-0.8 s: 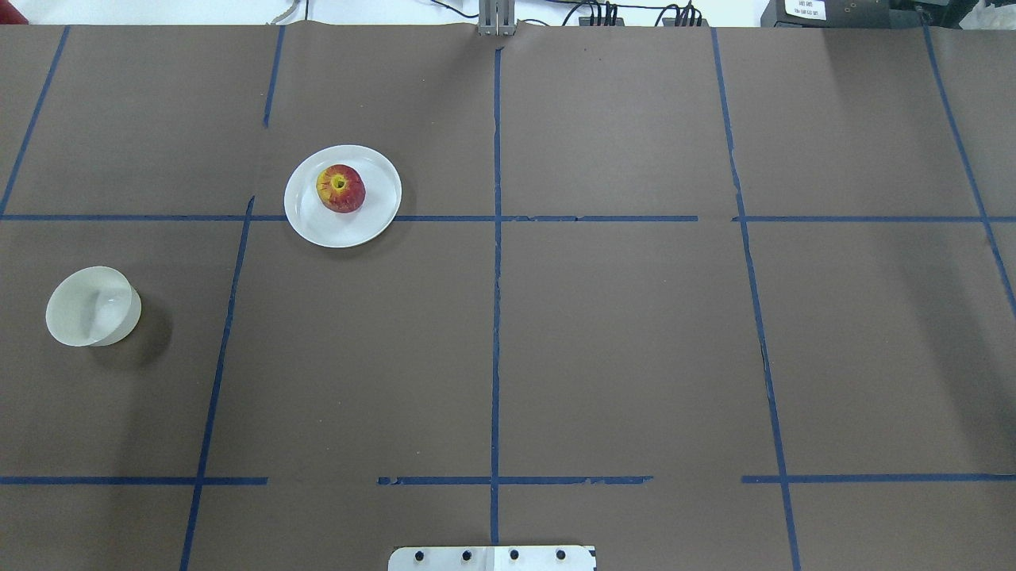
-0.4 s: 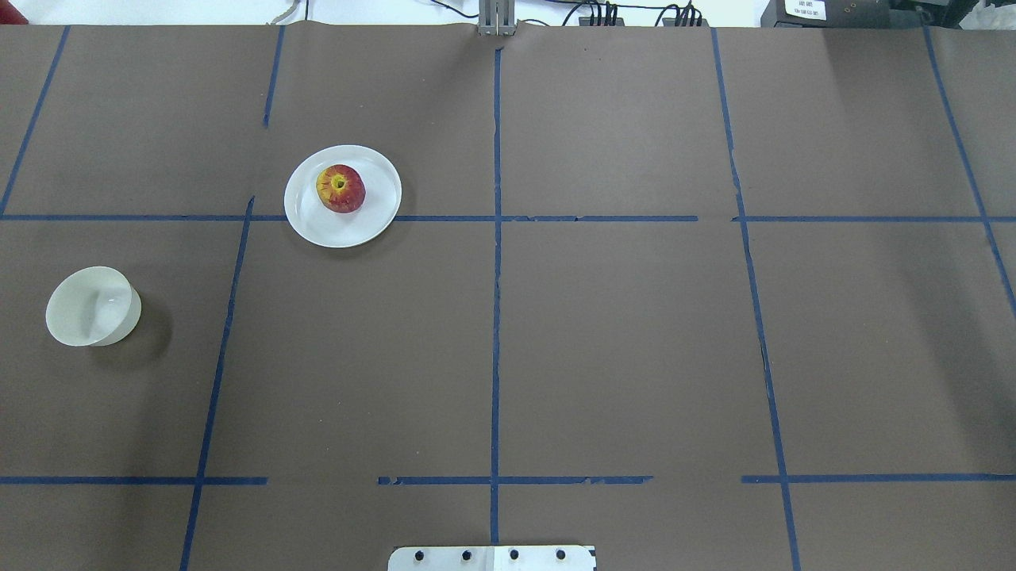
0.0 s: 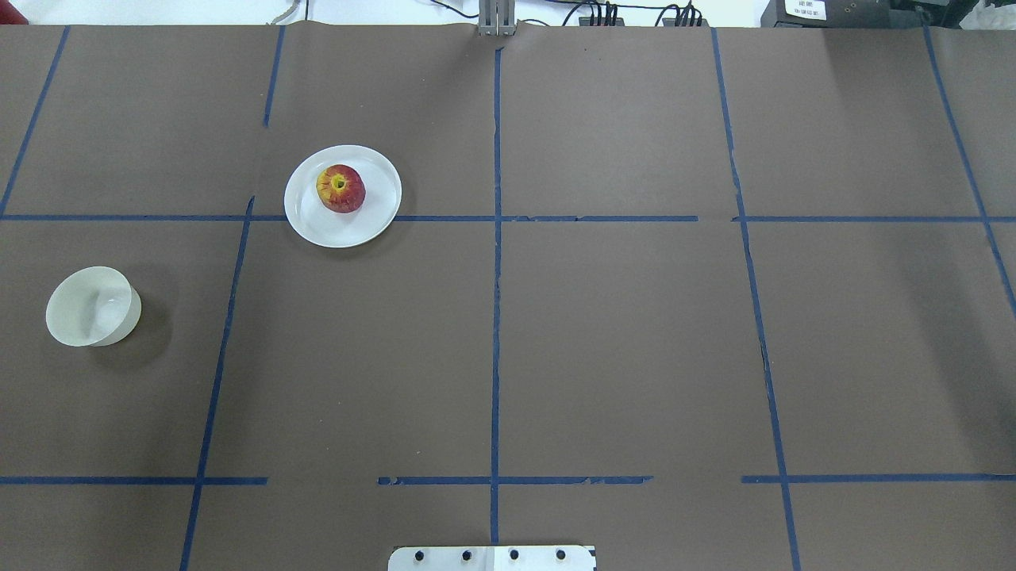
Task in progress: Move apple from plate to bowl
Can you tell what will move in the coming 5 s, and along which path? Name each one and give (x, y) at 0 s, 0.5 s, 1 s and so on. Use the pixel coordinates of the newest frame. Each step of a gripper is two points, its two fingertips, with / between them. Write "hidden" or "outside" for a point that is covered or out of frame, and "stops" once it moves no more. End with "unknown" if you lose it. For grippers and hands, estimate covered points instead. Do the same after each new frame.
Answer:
red and yellow apple: (340, 187) (340, 187) (340, 187) (340, 187) (340, 187) (340, 187) (340, 187) (339, 186) (307, 185) (220, 213) (118, 274)
robot's left gripper: outside outside (64, 201)/(122, 199) (225, 183)/(283, 177) (288, 167)/(344, 164) (310, 171)/(364, 170) (319, 190)/(373, 190) (325, 198)/(373, 197) (300, 180)/(342, 179) (158, 244)/(203, 249) (49, 313)/(95, 324)

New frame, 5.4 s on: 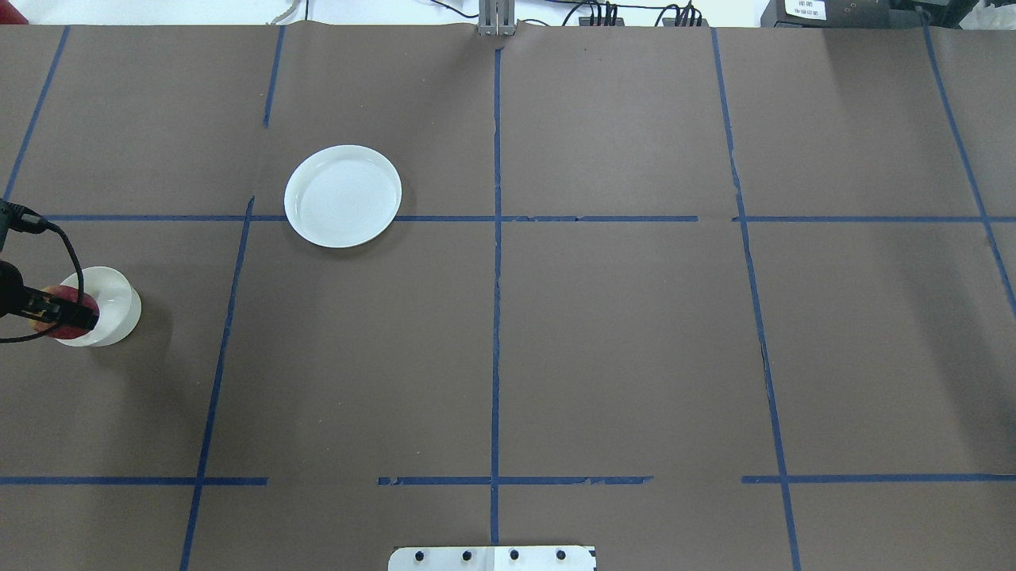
red and yellow apple: (65, 311) (75, 303) (82, 300) (88, 301) stops
robot's left gripper: (52, 314)/(96, 325) (60, 306)/(103, 317) (72, 297)/(116, 309) (61, 291)/(117, 305) outside/(41, 248) outside outside outside outside stops

